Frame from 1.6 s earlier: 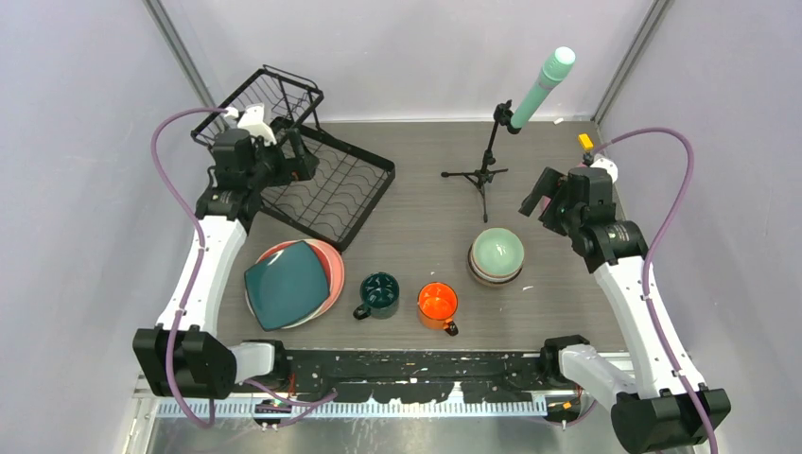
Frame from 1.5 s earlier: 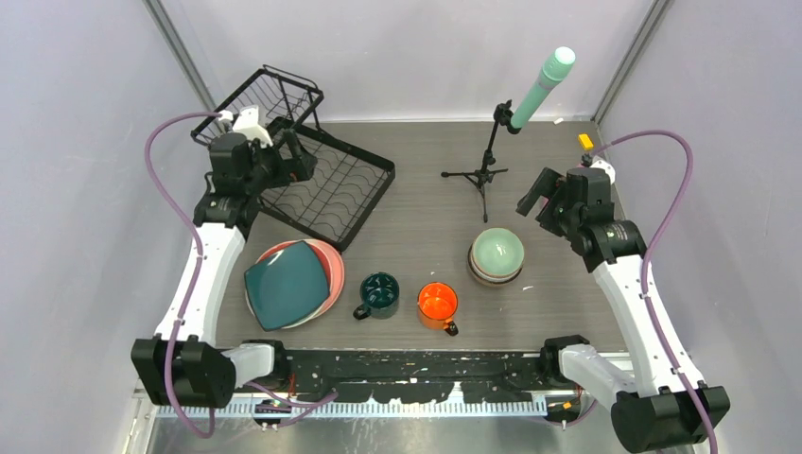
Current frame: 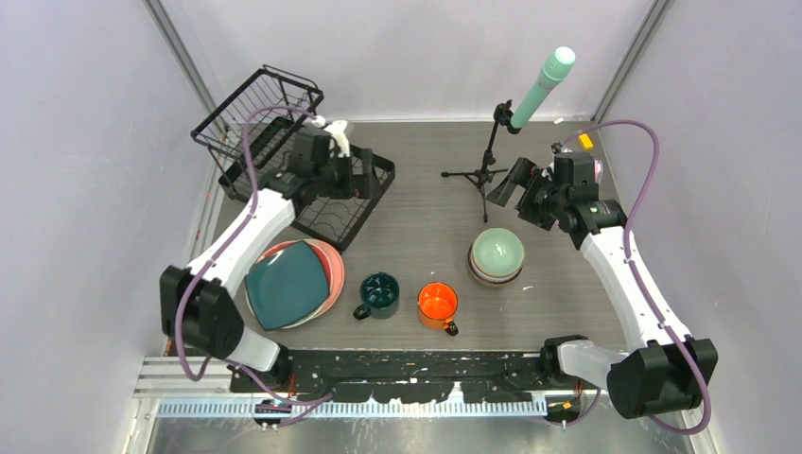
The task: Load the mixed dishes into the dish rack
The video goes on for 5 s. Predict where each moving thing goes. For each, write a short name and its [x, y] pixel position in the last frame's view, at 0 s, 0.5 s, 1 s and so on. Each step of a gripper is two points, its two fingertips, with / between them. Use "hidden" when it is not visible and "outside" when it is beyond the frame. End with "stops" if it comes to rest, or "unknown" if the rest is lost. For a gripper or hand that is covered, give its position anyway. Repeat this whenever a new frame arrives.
black wire dish rack: [293, 158] [293, 158] [293, 158] [293, 158] [298, 159] [342, 176] [351, 179] stops
robot's left gripper: [349, 189]/[383, 189] [375, 200]/[405, 204] [368, 184]/[400, 190] [371, 193]/[400, 199] [389, 192]/[412, 200] [430, 217]/[447, 232] [437, 216]/[456, 233] [396, 231]/[419, 248] [362, 251]/[386, 264] [357, 275]/[378, 286] [362, 280]/[378, 289]
robot's right gripper: [490, 197]/[519, 214] [491, 204]/[521, 221] [494, 209]/[525, 227] [493, 211]/[523, 229] [493, 212]/[523, 230] [492, 216]/[522, 234] [490, 219]/[519, 237] [468, 225]/[495, 239] [445, 226]/[470, 236] [447, 236]/[470, 246] [448, 237]/[469, 246]

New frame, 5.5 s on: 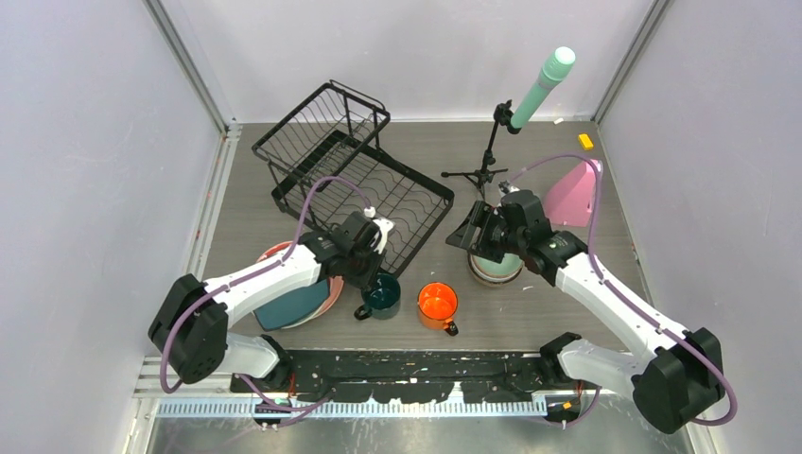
dark green mug: [380, 296] [381, 298] [389, 289] [400, 276] [415, 259] [429, 239] [427, 245] [417, 233] [406, 219] [402, 214] [400, 212]
robot's left gripper: [369, 283]/[374, 285] [370, 285]/[372, 286] [373, 285]/[375, 286] [380, 275]/[382, 276] [404, 245]/[406, 246] [413, 227]/[415, 228] [411, 241]/[413, 241] [398, 236]/[399, 235] [392, 210]/[392, 210] stops
robot's right gripper: [448, 241]/[468, 249] [448, 241]/[468, 250] [444, 239]/[468, 250] [441, 233]/[463, 243] [455, 212]/[478, 225] [482, 199]/[507, 215] [461, 208]/[484, 217] [445, 210]/[457, 221] [437, 209]/[445, 221] [426, 203]/[430, 215] [413, 201]/[415, 212]

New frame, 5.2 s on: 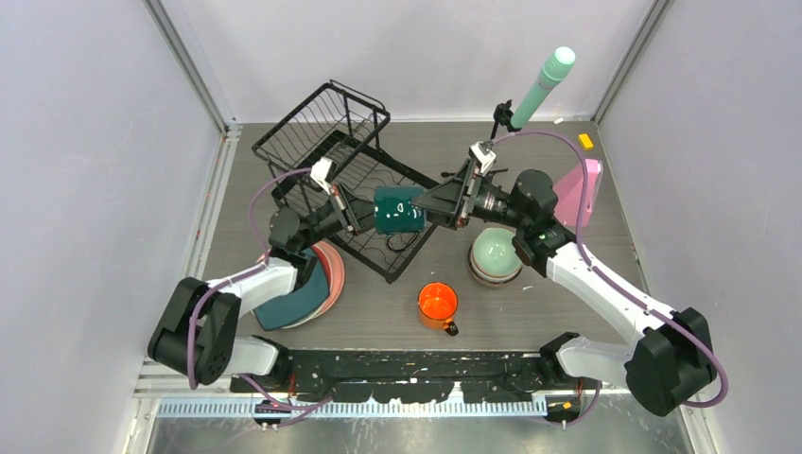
dark green mug: [400, 212] [399, 213] [399, 214] [399, 219] [399, 223] [397, 227] [395, 230] stops
robot's left gripper: [397, 209]/[397, 209] [395, 209]/[395, 209] [395, 210]/[395, 210] [391, 216]/[393, 213] [372, 229]/[383, 219] [349, 249]/[370, 237] [337, 252]/[362, 241] [324, 251]/[351, 241] stops
robot's right gripper: [412, 203]/[414, 213] [406, 205]/[410, 215] [404, 209]/[408, 217] [401, 217]/[410, 224] [400, 219]/[415, 229] [396, 214]/[418, 224] [388, 218]/[418, 218] [383, 222]/[414, 218] [379, 220]/[410, 214] [377, 218]/[410, 211] [370, 214]/[403, 207]

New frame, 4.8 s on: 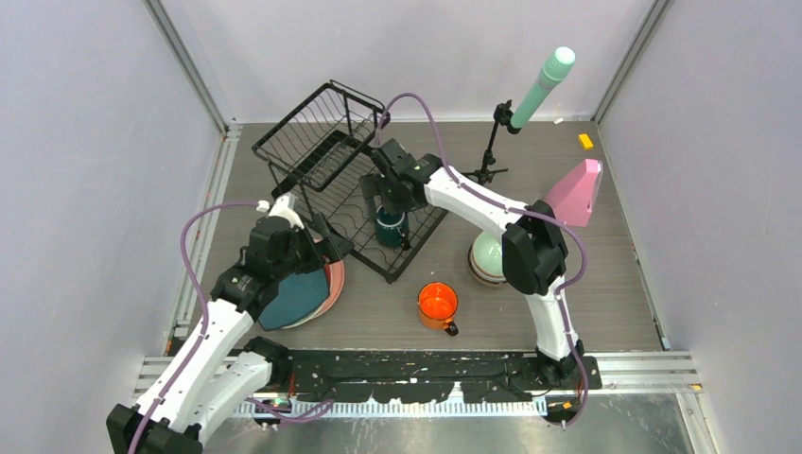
dark green mug: [391, 228] [390, 226] [390, 225] [384, 216] [368, 208] [366, 213] [357, 207] [347, 199] [345, 197] [344, 197] [332, 200]
robot's left gripper: [324, 254]/[351, 243] [323, 255]/[351, 244] [294, 254]/[324, 240] [266, 261]/[298, 243] [256, 265]/[289, 246] [260, 266]/[293, 246] [264, 265]/[298, 248] [269, 266]/[304, 250] [270, 266]/[304, 250] [268, 267]/[302, 251] [261, 268]/[295, 251]
robot's right gripper: [374, 217]/[407, 209] [369, 205]/[402, 203] [383, 228]/[405, 227] [387, 241]/[400, 237] [360, 230]/[368, 228] [363, 233]/[380, 228] [372, 216]/[388, 216] [346, 203]/[361, 203] [363, 202]/[374, 206] [358, 179]/[367, 186] [345, 188]/[355, 196]

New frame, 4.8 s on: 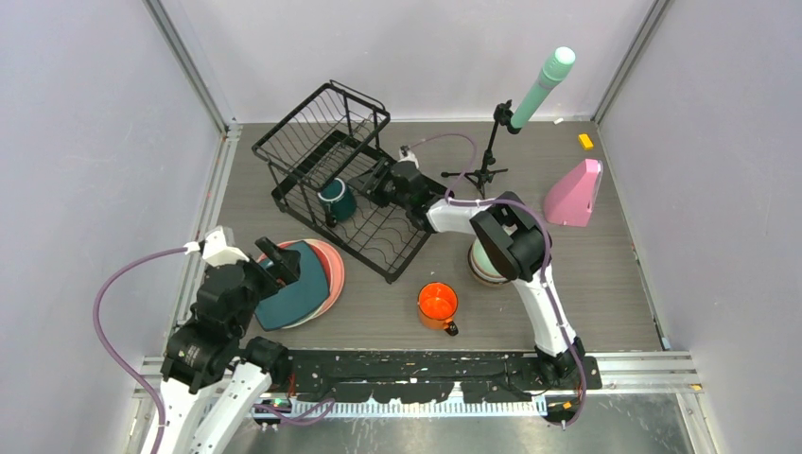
dark green mug: [336, 199] [327, 201] [320, 201] [318, 200] [307, 198] stops
robot's left gripper: [263, 267]/[297, 250] [261, 269]/[295, 251] [261, 269]/[295, 252] [262, 271]/[296, 254] [262, 271]/[296, 254] [265, 270]/[300, 255] [287, 264]/[322, 254] [313, 265]/[343, 257] [357, 275]/[379, 271] [393, 290]/[418, 295] [416, 290]/[437, 295]
robot's right gripper: [348, 184]/[358, 191] [344, 191]/[354, 198] [334, 190]/[342, 197] [337, 205]/[344, 211] [322, 198]/[329, 203] [318, 198]/[325, 204] [338, 215]/[351, 220] [393, 230]/[417, 234] [451, 233]/[476, 240] [472, 235]/[497, 246] [482, 239]/[502, 251]

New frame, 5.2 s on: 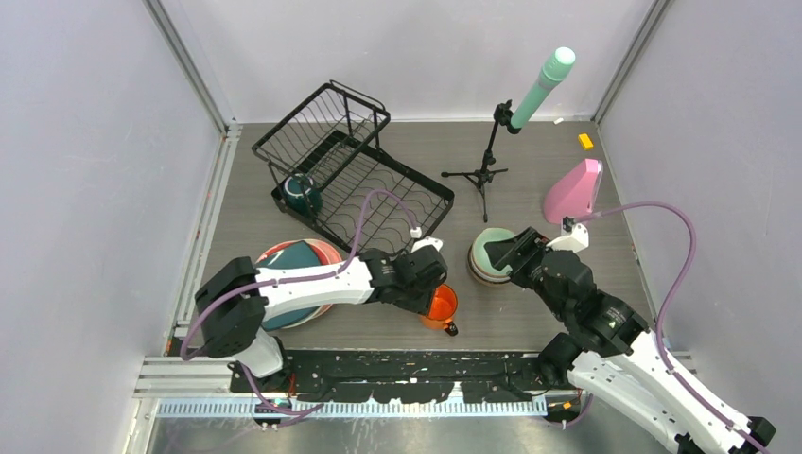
orange mug: [437, 306] [436, 314] [429, 314] [417, 300] [401, 278] [387, 255] [385, 235] [384, 223] stops
robot's left gripper: [416, 303]/[428, 307] [419, 306]/[422, 307] [411, 304]/[413, 305] [402, 292]/[404, 293] [381, 265]/[383, 265] [368, 249]/[370, 249] [375, 221]/[375, 221] [374, 222]/[374, 221] stops
robot's right gripper: [486, 245]/[507, 257] [484, 251]/[504, 263] [480, 252]/[503, 266] [461, 253]/[486, 266] [428, 241]/[449, 251] [427, 215]/[436, 226] [428, 214]/[430, 229] [422, 210]/[417, 220] [397, 217]/[393, 226] [387, 222]/[383, 231] [386, 213]/[382, 223]

